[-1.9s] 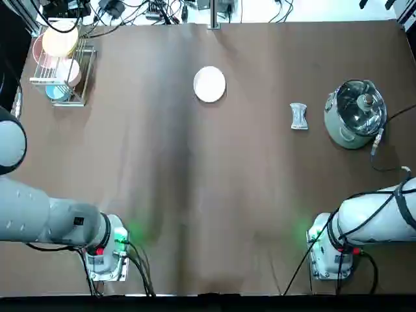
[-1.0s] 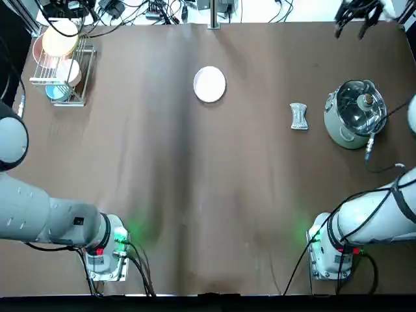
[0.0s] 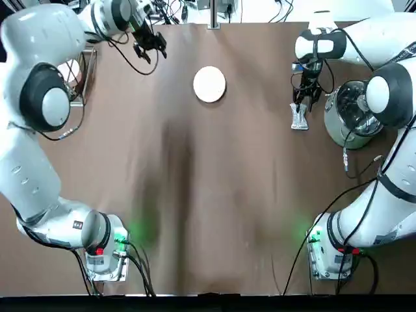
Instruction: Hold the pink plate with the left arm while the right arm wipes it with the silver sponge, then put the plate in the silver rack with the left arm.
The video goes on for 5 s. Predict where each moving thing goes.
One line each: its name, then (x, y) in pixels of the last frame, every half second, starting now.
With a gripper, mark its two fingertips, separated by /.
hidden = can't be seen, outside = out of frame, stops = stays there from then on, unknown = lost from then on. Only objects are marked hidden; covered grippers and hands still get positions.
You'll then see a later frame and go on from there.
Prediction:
silver sponge: (299, 116) (299, 116) (298, 117) (289, 103) (268, 84) (251, 77) (236, 75) (222, 74) (219, 76) (217, 78) (215, 80)
left gripper: (150, 63)/(165, 58) (172, 75)/(186, 70) (184, 78)/(195, 73) (193, 82)/(200, 79) (196, 82)/(199, 79) (197, 81)/(199, 78) stops
right gripper: (297, 112)/(310, 111) (295, 115)/(305, 115) (297, 117)/(302, 117) (288, 101)/(292, 101) (268, 81)/(271, 82) (251, 74)/(254, 76) (237, 73)/(239, 75) (223, 72)/(225, 74) (220, 74)/(222, 76) (217, 76)/(219, 79) (215, 77)/(217, 80)

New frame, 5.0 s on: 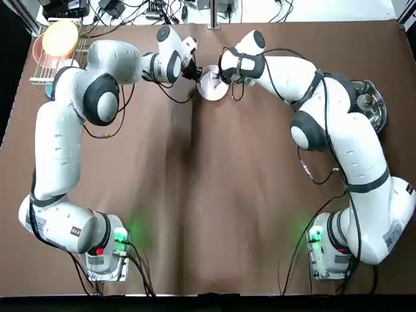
pale pink plate: (213, 83) (213, 83) (213, 83) (213, 83) (213, 83) (213, 83) (213, 83) (213, 83) (213, 82) (212, 80) (207, 71)
silver sponge: (215, 80) (216, 81) (209, 83) (213, 82) (217, 82) (209, 82) (218, 80) (221, 84) (222, 84) (245, 80) (281, 89)
left gripper: (199, 79)/(201, 77) (199, 79)/(201, 77) (199, 79)/(201, 77) (199, 79)/(201, 77) (199, 79)/(201, 77) (199, 79)/(201, 77) (199, 79)/(201, 77) (199, 79)/(201, 77) (199, 79)/(201, 77) (198, 77)/(200, 74) (191, 68)/(193, 66)
right gripper: (215, 77)/(217, 80) (216, 79)/(218, 81) (210, 81)/(212, 83) (214, 80)/(215, 83) (217, 80)/(219, 83) (210, 80)/(212, 82) (218, 78)/(219, 81) (220, 82)/(222, 85) (222, 82)/(225, 84) (244, 77)/(247, 79) (280, 86)/(283, 87)

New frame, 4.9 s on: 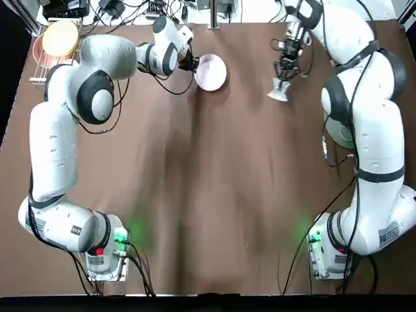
pale pink plate: (211, 72) (181, 61) (152, 49) (123, 38) (96, 28) (70, 29) (57, 35) (56, 35) (54, 37) (55, 36) (58, 37)
silver sponge: (280, 88) (286, 95) (293, 103) (297, 107) stops
left gripper: (196, 70)/(198, 67) (165, 60)/(167, 58) (134, 51)/(136, 48) (104, 42)/(106, 40) (77, 36)/(79, 34) (52, 40)/(54, 38) (40, 47)/(42, 45) (39, 47)/(41, 45) (38, 49)/(40, 47) (39, 49)/(41, 47) (40, 49)/(43, 43)
right gripper: (279, 85)/(282, 86) (285, 92)/(289, 93) (291, 99)/(297, 100) (295, 97)/(306, 98) (303, 67)/(321, 68) (322, 23)/(344, 24) (335, 7)/(358, 7) (340, 7)/(362, 9) (342, 12)/(364, 15) (350, 11)/(374, 14) (348, 12)/(372, 14)

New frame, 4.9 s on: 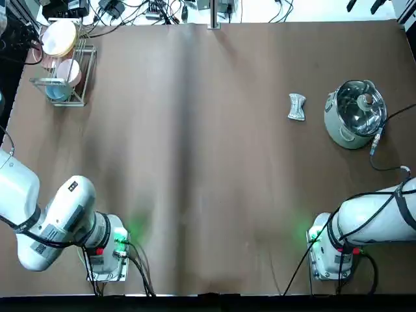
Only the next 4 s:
left gripper: (40, 49)/(43, 44) (35, 49)/(47, 34) outside outside outside outside outside outside outside

